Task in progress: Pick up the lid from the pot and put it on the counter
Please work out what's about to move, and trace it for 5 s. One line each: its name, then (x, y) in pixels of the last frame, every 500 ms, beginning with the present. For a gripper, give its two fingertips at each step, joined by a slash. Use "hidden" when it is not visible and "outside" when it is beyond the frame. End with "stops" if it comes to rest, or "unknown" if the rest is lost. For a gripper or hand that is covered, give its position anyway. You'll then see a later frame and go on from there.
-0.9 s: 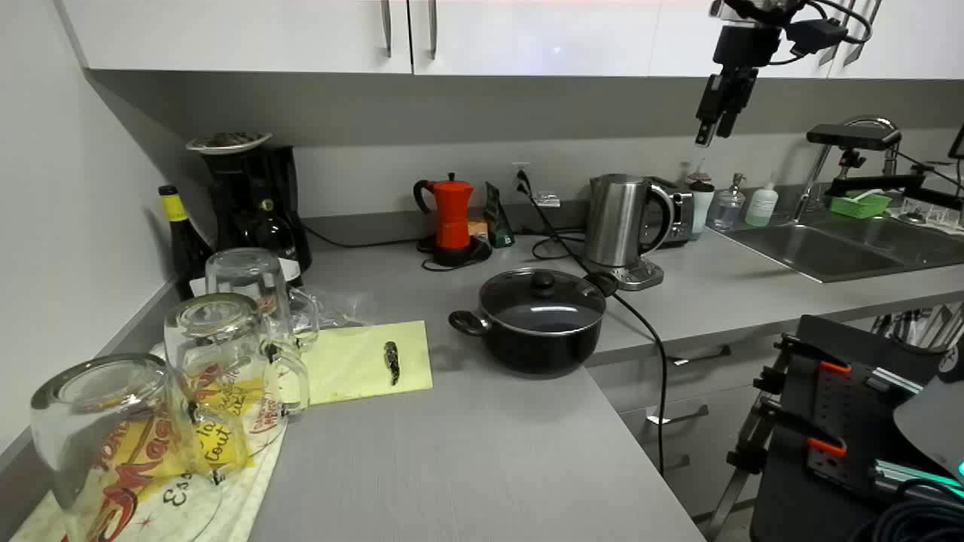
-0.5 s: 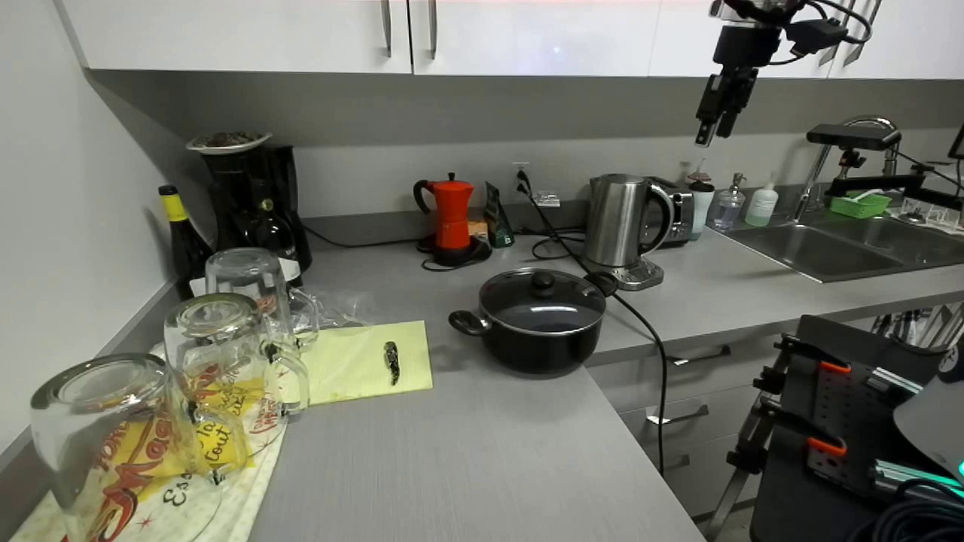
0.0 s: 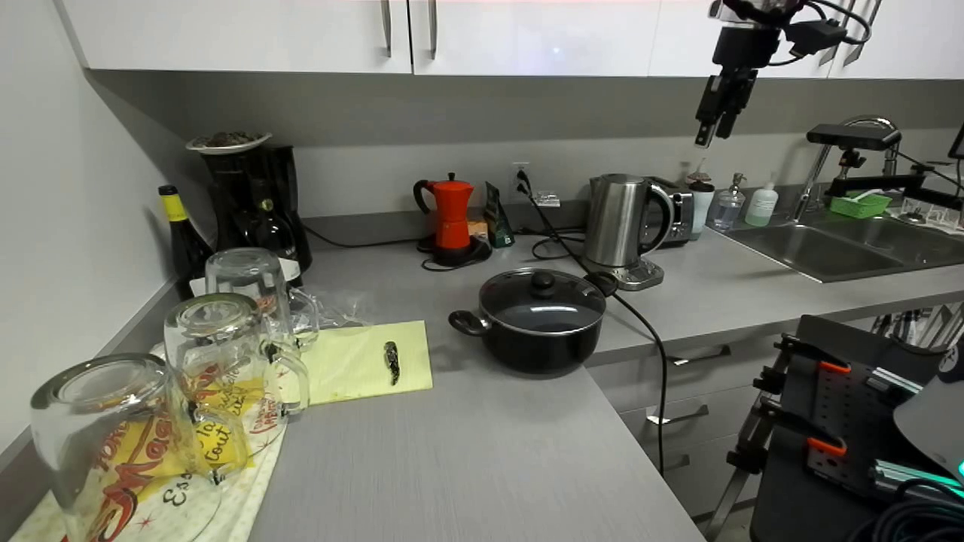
gripper: (720, 136)/(700, 147) (693, 151)/(677, 164) (637, 165)/(627, 181) (589, 189)/(583, 206) (563, 214)/(561, 232) (554, 245)/(558, 264) (550, 260)/(557, 278) (543, 264)/(553, 281) (542, 269)/(553, 285) (544, 277)/(554, 291) (545, 277)/(552, 286)

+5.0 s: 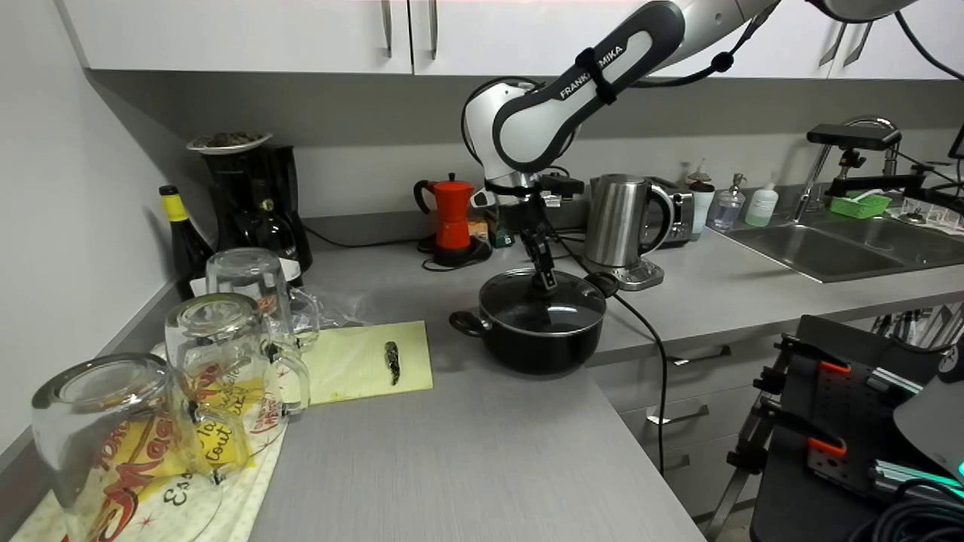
glass pot lid with black knob: (542, 300) (542, 295) (542, 267) (541, 263) (550, 282) (545, 307) (536, 350) (543, 412) (560, 476) (565, 500) (568, 503)
gripper: (545, 277)/(552, 286) (545, 272)/(552, 280) (546, 241)/(553, 249) (541, 235)/(552, 244) (546, 249)/(564, 259) (538, 273)/(561, 284) (529, 312)/(555, 324) (528, 369)/(559, 381) (545, 427)/(579, 439) (549, 452)/(583, 463) (552, 455)/(585, 466)

